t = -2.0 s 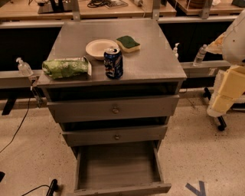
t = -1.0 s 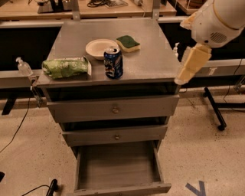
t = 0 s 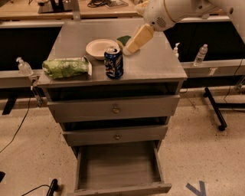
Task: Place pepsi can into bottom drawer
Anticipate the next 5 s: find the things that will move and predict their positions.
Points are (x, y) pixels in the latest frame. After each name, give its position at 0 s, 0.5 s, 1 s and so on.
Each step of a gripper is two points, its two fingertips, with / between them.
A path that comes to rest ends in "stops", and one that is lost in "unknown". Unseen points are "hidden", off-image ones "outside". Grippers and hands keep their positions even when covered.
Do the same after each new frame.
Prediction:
blue pepsi can: (114, 63) (114, 63) (114, 63) (113, 63) (119, 61) (128, 60) (139, 62) (134, 75) (132, 100) (126, 102) (127, 102)
robot gripper: (126, 52)/(135, 8) (117, 59)/(128, 22) (109, 65)/(121, 33) (104, 61)/(111, 42) (107, 58)/(112, 43) (117, 56)/(121, 41) (128, 58)/(133, 42) (126, 72)/(131, 56) (125, 97)/(131, 84) (120, 100)/(127, 87) (121, 100)/(127, 86)

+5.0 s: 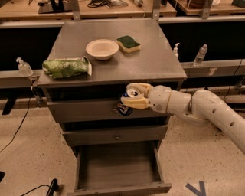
blue pepsi can: (127, 102) (130, 114) (133, 124) (136, 133) (139, 141) (137, 147) (138, 150) (142, 153) (152, 160) (149, 160) (145, 161)
robot gripper: (121, 100)/(127, 86) (126, 114)/(130, 100) (129, 125)/(132, 111) (133, 134)/(134, 120) (136, 143)/(136, 130) (136, 149)/(135, 136) (137, 153)/(135, 140) (138, 157)/(138, 144) (146, 166)/(147, 152) (143, 165)/(145, 152) (140, 167)/(141, 154)

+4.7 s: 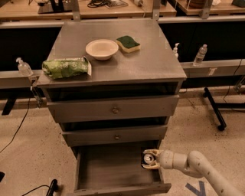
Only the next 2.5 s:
blue pepsi can: (148, 160) (144, 162) (140, 164) (138, 165) stops
robot gripper: (142, 165)/(144, 152) (139, 167)/(140, 154) (135, 170)/(136, 157) (133, 171)/(133, 158) (133, 176)/(134, 153) (135, 181)/(136, 148)

